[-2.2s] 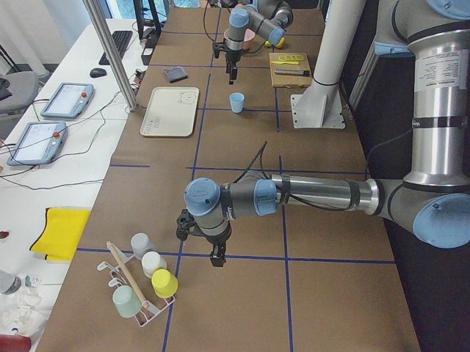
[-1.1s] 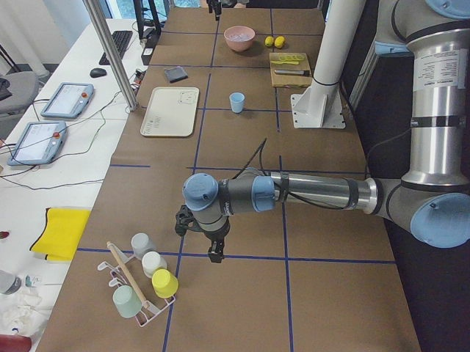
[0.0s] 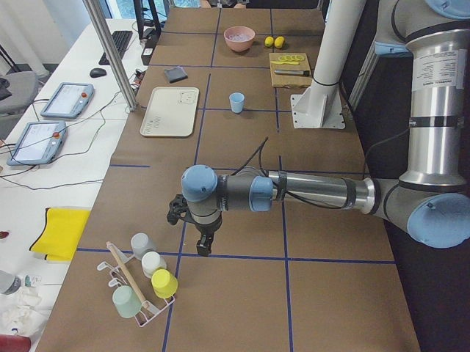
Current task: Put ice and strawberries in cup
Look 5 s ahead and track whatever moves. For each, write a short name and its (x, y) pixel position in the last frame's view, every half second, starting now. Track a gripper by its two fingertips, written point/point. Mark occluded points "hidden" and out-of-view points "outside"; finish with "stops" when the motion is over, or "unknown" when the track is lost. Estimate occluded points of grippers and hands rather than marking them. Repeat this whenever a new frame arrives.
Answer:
small red strawberry: hidden (231, 202) (231, 202) (231, 202) (231, 202) (231, 202) (231, 202) (231, 202) (231, 202) (232, 190) (234, 173)
robot's left gripper: (206, 249)/(215, 224) (191, 233)/(200, 208) (195, 213)/(204, 191) (206, 201)/(212, 181) (217, 200)/(220, 181) (223, 207)/(225, 189) (229, 208)/(231, 191) (231, 208)/(233, 192) (231, 203)/(232, 197) (232, 193)/(233, 187) (235, 174)/(235, 167)

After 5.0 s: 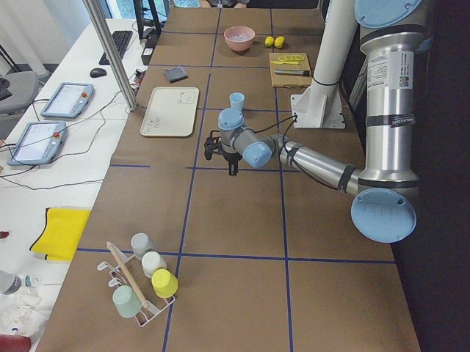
small red strawberry: (234, 172) (233, 148) (232, 132) hidden hidden hidden hidden hidden hidden hidden hidden
robot's left gripper: (235, 174)/(235, 167) (238, 154)/(239, 147) (234, 126)/(236, 121) (238, 108)/(240, 103) (236, 97)/(237, 93) (235, 95)/(236, 91) (236, 95)/(237, 92) (236, 97)/(238, 87) (234, 103)/(237, 92) (222, 119)/(228, 108) (208, 146)/(218, 132)

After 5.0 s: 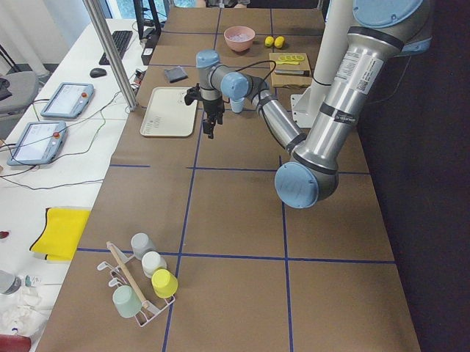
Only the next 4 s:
robot's left gripper: (208, 146)/(218, 133) (197, 187)/(206, 168) (197, 226)/(203, 202) (209, 247)/(216, 221) (208, 248)/(215, 222) (208, 252)/(215, 227) stops

